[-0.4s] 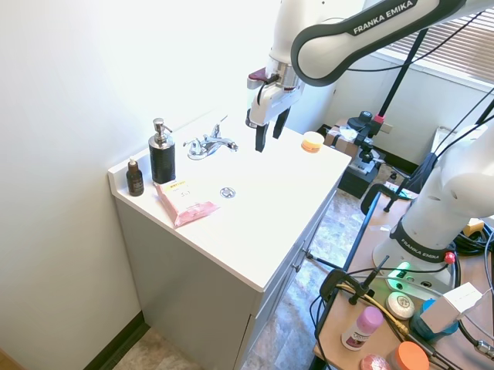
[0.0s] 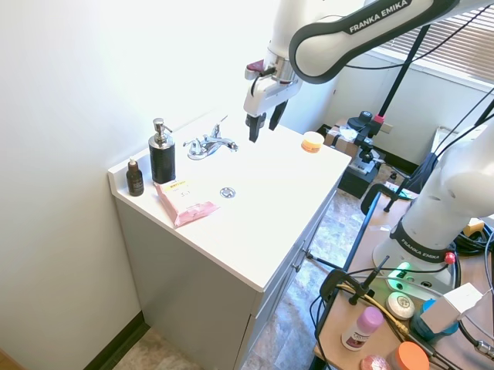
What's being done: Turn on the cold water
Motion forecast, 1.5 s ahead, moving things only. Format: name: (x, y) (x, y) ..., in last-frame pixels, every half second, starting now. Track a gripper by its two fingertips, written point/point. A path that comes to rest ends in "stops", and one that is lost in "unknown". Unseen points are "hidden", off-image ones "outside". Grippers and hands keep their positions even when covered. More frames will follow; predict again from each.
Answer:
robot gripper: (252, 141)/(271, 129) (226, 110)/(249, 103) (223, 116)/(246, 110) (222, 123)/(245, 116)

